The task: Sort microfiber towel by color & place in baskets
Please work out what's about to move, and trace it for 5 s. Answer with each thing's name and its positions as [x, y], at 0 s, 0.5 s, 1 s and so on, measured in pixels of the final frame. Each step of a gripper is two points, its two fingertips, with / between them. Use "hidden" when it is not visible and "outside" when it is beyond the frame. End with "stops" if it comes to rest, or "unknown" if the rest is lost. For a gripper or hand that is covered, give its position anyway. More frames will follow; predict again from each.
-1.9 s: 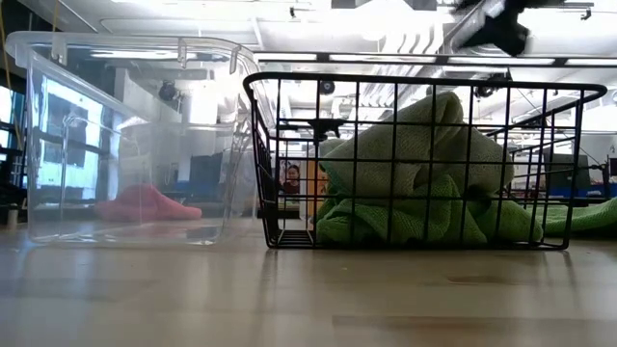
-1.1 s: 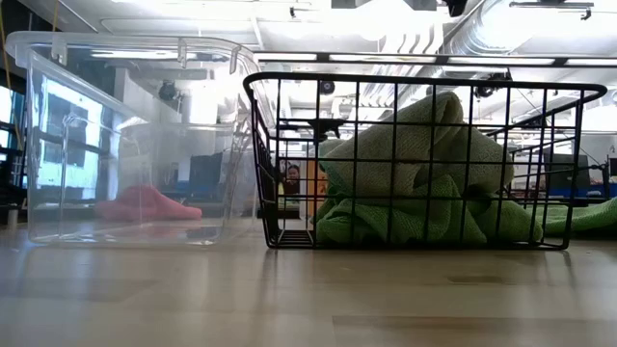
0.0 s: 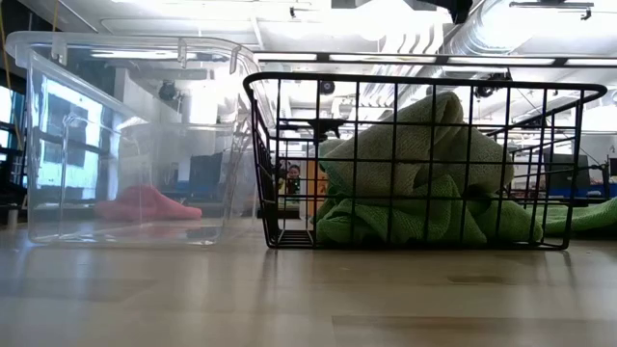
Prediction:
green microfiber towel: hidden hidden hidden hidden hidden hidden [158, 5] [217, 12] [293, 20] [291, 23] [299, 21]

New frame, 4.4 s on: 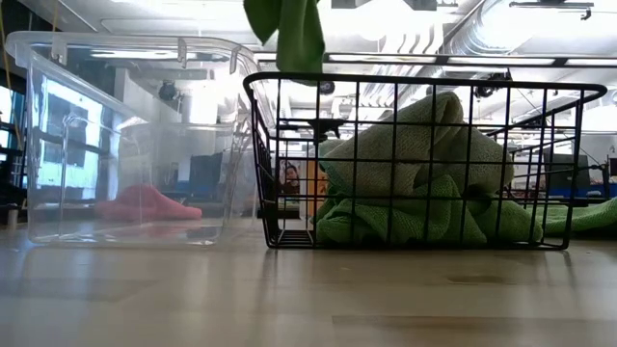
green microfiber towel: [289, 23] [297, 22] [292, 17] [297, 17] [339, 21] [436, 27] [436, 17] [423, 23] [407, 60] [389, 135] [383, 169]
robot's right gripper: outside outside outside outside outside outside outside outside [369, 9]/[369, 9] [394, 113]/[394, 113] [397, 203]/[399, 204]

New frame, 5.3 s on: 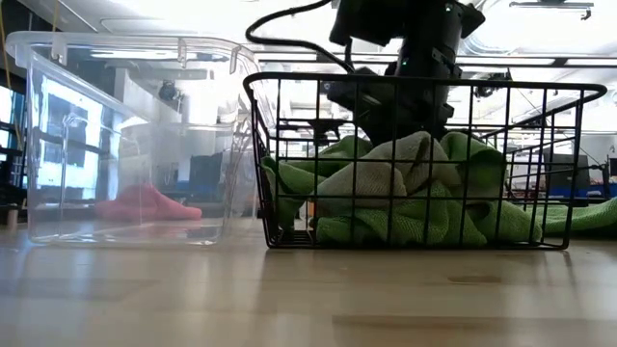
green microfiber towel: [382, 173] [397, 160] [398, 158] stops
black wire basket: [421, 161] [434, 160] stops
robot's right gripper: [387, 199]/[402, 203] [402, 145]/[425, 161] [436, 70]/[449, 93] [493, 52]/[499, 74] outside outside [412, 58]/[427, 69] [455, 148]/[474, 149] [488, 199]/[511, 198] [509, 230]/[536, 231] [516, 232]/[532, 232]

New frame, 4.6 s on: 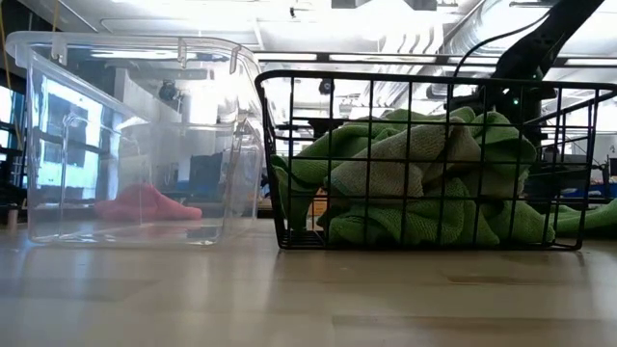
green microfiber towel: [571, 218] [571, 218] [571, 218] [526, 169] [481, 119] [445, 80] hidden hidden hidden [434, 15] [441, 81]
robot's right gripper: [510, 231]/[537, 231] [520, 232]/[526, 232] [523, 232]/[523, 232] [496, 203]/[496, 203] [450, 96]/[450, 96] [452, 63]/[452, 63] outside outside outside outside [391, 74]/[391, 74]

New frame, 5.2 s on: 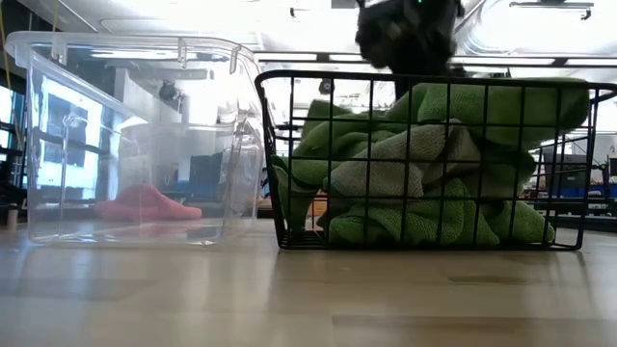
green microfiber towel: [458, 114] [468, 137] [469, 132] [471, 126] stops
robot's left gripper: outside outside outside outside outside outside outside outside [170, 52]/[187, 45] [150, 132]/[168, 130] [142, 174]/[160, 176]
robot's right gripper: [404, 119]/[404, 119] [418, 193]/[418, 193] [399, 165]/[412, 174] [394, 86]/[400, 100] [414, 24]/[420, 38] outside outside outside outside outside outside

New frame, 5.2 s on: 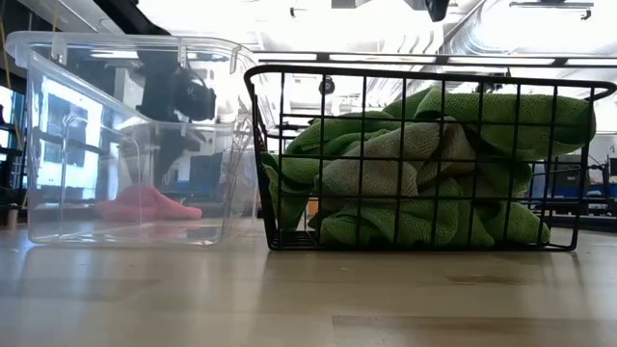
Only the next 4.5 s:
pink microfiber towel: [146, 206] [146, 207] [146, 208] [148, 208] [166, 166] [195, 79] [209, 9] hidden hidden [214, 13]
robot's left gripper: [138, 182]/[156, 184] [139, 200]/[158, 203] [137, 212]/[154, 216] [144, 211]/[145, 212] [166, 167]/[167, 167] [193, 52]/[193, 52] outside outside outside outside

